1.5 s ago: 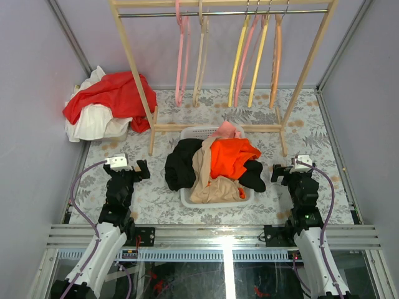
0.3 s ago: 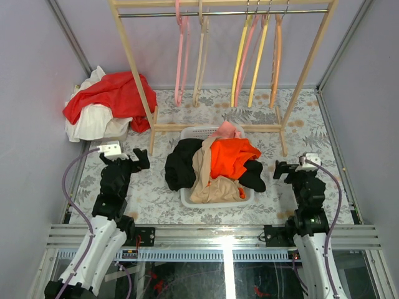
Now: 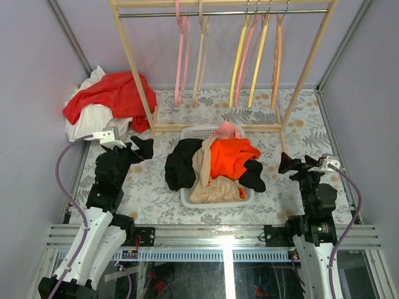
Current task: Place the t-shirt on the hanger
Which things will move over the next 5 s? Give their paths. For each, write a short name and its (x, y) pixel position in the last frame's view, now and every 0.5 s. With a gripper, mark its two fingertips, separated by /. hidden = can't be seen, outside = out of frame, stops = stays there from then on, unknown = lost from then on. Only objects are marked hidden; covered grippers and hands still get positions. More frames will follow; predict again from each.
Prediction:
orange t-shirt: (231, 158) (231, 158) (231, 158) (231, 158) (231, 158) (231, 158) (231, 158) (231, 158) (235, 157) (241, 153) (245, 145)
robot's left gripper: (134, 143)/(153, 139) (142, 136)/(158, 134) (146, 139)/(161, 137) (146, 143)/(161, 141) (160, 150)/(173, 145) (177, 158)/(192, 157) (184, 165)/(202, 165) (188, 164)/(207, 167) (212, 172)/(233, 184) (213, 162)/(237, 172) (230, 158)/(237, 161)
robot's right gripper: (283, 152)/(305, 155) (264, 143)/(280, 143) (250, 153)/(259, 158) (249, 155)/(258, 161) (253, 146)/(263, 151) (230, 158)/(241, 161) (231, 153)/(236, 155) (239, 145)/(239, 145) (240, 143)/(240, 143) (240, 138)/(240, 138) (244, 128)/(244, 128)

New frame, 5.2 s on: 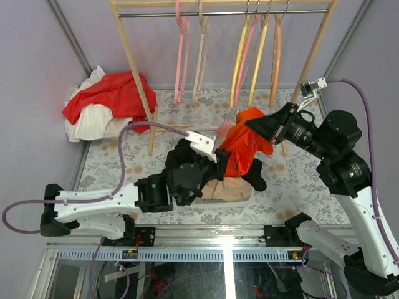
orange t-shirt: (245, 142) (245, 139) (242, 140) (236, 150) (234, 156) (234, 158) (228, 161) (216, 169) (201, 181) (201, 179) (202, 177)
robot's left gripper: (227, 150)/(230, 151) (218, 127)/(232, 134) (226, 144)/(245, 156) (226, 144)/(249, 156) (235, 159)/(237, 160) (218, 150)/(218, 150) (210, 118)/(210, 118) (177, 159)/(177, 159) (173, 163)/(173, 163) (175, 163)/(175, 163) (177, 163)/(177, 163)
robot's right gripper: (246, 121)/(246, 121) (248, 110)/(248, 110) (256, 80)/(256, 80) (244, 110)/(244, 110) (243, 126)/(243, 126) (251, 134)/(251, 134) (256, 116)/(256, 116) (247, 146)/(256, 146) (241, 171)/(248, 170) (234, 176)/(240, 175) (227, 179)/(233, 178)

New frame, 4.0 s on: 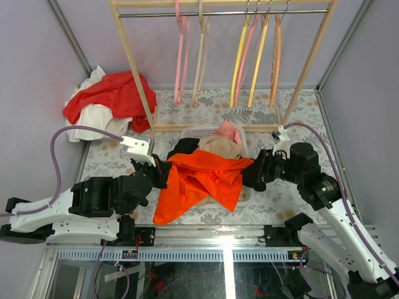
orange t-shirt: (201, 181) (201, 179) (202, 177) (202, 176) (202, 174) (203, 172) (203, 171) (204, 169) stops
robot's left gripper: (173, 163)/(173, 163) (175, 163)/(175, 163) (177, 163)/(177, 163) (175, 162)/(175, 162) (149, 138)/(149, 138) (164, 118)/(164, 118) (189, 156)/(189, 156) (203, 137)/(203, 137) (204, 129)/(204, 129) (206, 133)/(206, 133) (204, 133)/(204, 133)
robot's right gripper: (241, 171)/(248, 169) (234, 176)/(240, 175) (228, 179)/(233, 177) (232, 174)/(232, 174) (280, 140)/(280, 140) (304, 134)/(304, 134) (307, 155)/(307, 155) (289, 163)/(305, 164) (235, 180)/(241, 179) (217, 178)/(223, 175) (205, 183)/(213, 179)

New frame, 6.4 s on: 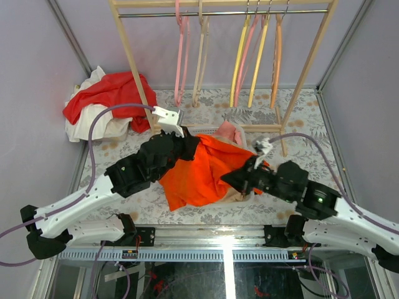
orange t-shirt: (207, 171) (211, 174) (212, 176) (213, 178) (214, 180) (214, 182) (215, 184) (216, 186) (217, 188) (218, 190) (219, 192)
robot's left gripper: (198, 138)/(199, 138) (192, 142)/(213, 148) (180, 159)/(202, 166) (191, 186)/(212, 199) (191, 184)/(195, 186) (195, 178)/(195, 178) (155, 138)/(155, 138) (106, 113)/(106, 113) (187, 163)/(187, 163) (193, 187)/(193, 187) (200, 162)/(200, 162)
robot's right gripper: (220, 176)/(220, 176) (261, 168)/(261, 168) (271, 147)/(271, 147) (262, 129)/(262, 129) (262, 126)/(262, 126) (266, 131)/(266, 131) (242, 133)/(242, 133) (273, 146)/(273, 146) (266, 156)/(266, 156) (286, 181)/(286, 181) (265, 162)/(266, 162)

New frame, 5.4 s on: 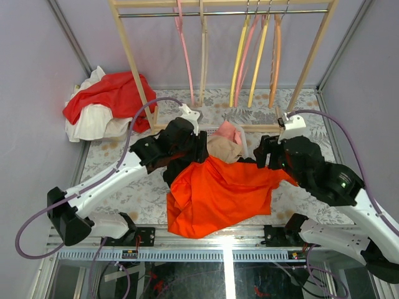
orange t-shirt: (219, 194) (218, 194) (217, 194) (216, 194) (215, 194) (214, 194) (213, 194) (212, 194) (211, 194) (211, 191) (211, 191)
robot's left gripper: (196, 151)/(208, 154) (182, 158)/(195, 161) (178, 170)/(190, 173) (182, 172)/(195, 177) (181, 173)/(196, 179) (185, 171)/(185, 171) (167, 141)/(167, 141) (159, 127)/(159, 127) (182, 156)/(182, 156) (174, 143)/(187, 144) (161, 134)/(186, 136)
robot's right gripper: (253, 150)/(271, 147) (231, 178)/(242, 172) (226, 179)/(235, 174) (235, 164)/(235, 164) (231, 152)/(231, 152) (233, 152)/(233, 152) (243, 158)/(243, 158) (249, 160)/(249, 160) (233, 172)/(233, 172) (232, 141)/(252, 134) (253, 100)/(283, 98)

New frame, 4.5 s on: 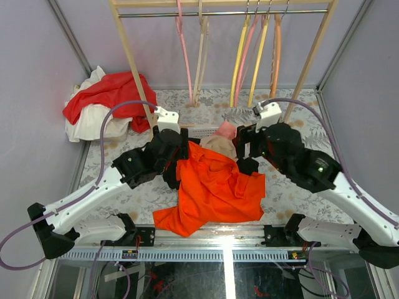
orange hanger: (276, 57) (276, 57) (276, 57) (276, 57) (284, 54) (287, 51) (291, 55) (301, 61) (299, 69) (300, 110) (286, 161)
robot's left gripper: (174, 142)/(188, 143) (161, 134)/(186, 135) (155, 137)/(180, 138) (155, 138)/(180, 139) (156, 138)/(181, 140) (157, 138)/(182, 140) (157, 138)/(182, 141) (159, 136)/(184, 139) (159, 136)/(184, 140) (165, 140)/(188, 145) (177, 159)/(200, 168)
robot's right gripper: (232, 139)/(254, 132) (253, 98)/(282, 95) (253, 75)/(278, 75) (272, 68)/(296, 70) (281, 60)/(293, 61) (290, 53)/(290, 53) (300, 52)/(301, 52) (310, 66)/(311, 66) (311, 75)/(313, 75) (315, 113)/(316, 113) (294, 177)/(295, 177)

